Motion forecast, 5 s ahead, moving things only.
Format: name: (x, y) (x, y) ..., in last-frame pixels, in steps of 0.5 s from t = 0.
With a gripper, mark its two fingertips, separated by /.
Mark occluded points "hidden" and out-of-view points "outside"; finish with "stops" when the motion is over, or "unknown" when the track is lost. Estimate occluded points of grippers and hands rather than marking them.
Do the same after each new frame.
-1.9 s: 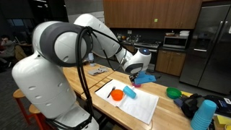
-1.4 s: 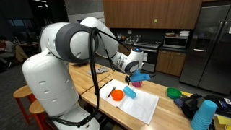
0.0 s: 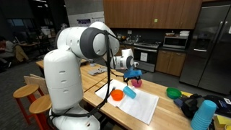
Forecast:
gripper: (137, 84)/(128, 85) (134, 85)/(125, 85) (131, 86)/(122, 86) (133, 88)/(124, 88) (136, 86)/(127, 87) (134, 86)/(125, 87) (132, 84)/(124, 85) (132, 85)/(124, 86) (133, 87)/(124, 88) (133, 88)/(125, 89) (131, 89)/(128, 89)

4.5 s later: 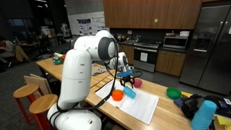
blue plastic cup: (129, 92) (129, 91) (129, 90) (130, 89) (132, 87) (132, 88) (131, 88) (132, 88) (135, 90) stops
gripper: (133, 88)/(125, 89) (131, 89)/(128, 89) (131, 88)/(130, 88) (134, 85)/(134, 85) (136, 81)/(136, 81) (137, 85)/(136, 85) (133, 86)/(132, 86) (135, 87)/(134, 86) (140, 89)/(139, 89) (140, 91)/(139, 91) (139, 91)/(138, 91)

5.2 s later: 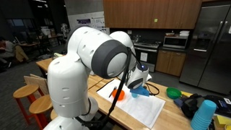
blue plastic cup: (135, 91) (132, 91) (131, 92) (132, 94) stops
gripper: (139, 91)/(138, 91) (137, 91)/(136, 91) (135, 91)/(134, 91) (135, 93)/(135, 93) (137, 93)/(134, 93) (137, 93)/(133, 93) (139, 92)/(130, 91) (141, 86)/(131, 86) (135, 80)/(126, 81) (129, 77)/(121, 79) (129, 77)/(121, 79)

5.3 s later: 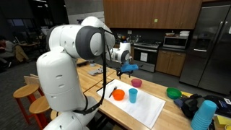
gripper: (129, 77)/(121, 79) (130, 76)/(121, 78) (128, 73)/(119, 74) (128, 73)/(119, 74) (128, 73)/(119, 74) (129, 71)/(121, 72) (131, 69)/(123, 70) (135, 73)/(126, 73) (134, 78)/(125, 77) stops

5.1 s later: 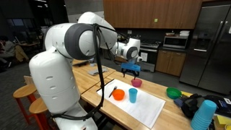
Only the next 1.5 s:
gripper: (134, 80)/(125, 78) (134, 79)/(124, 77) (135, 83)/(126, 79) (136, 86)/(127, 81)

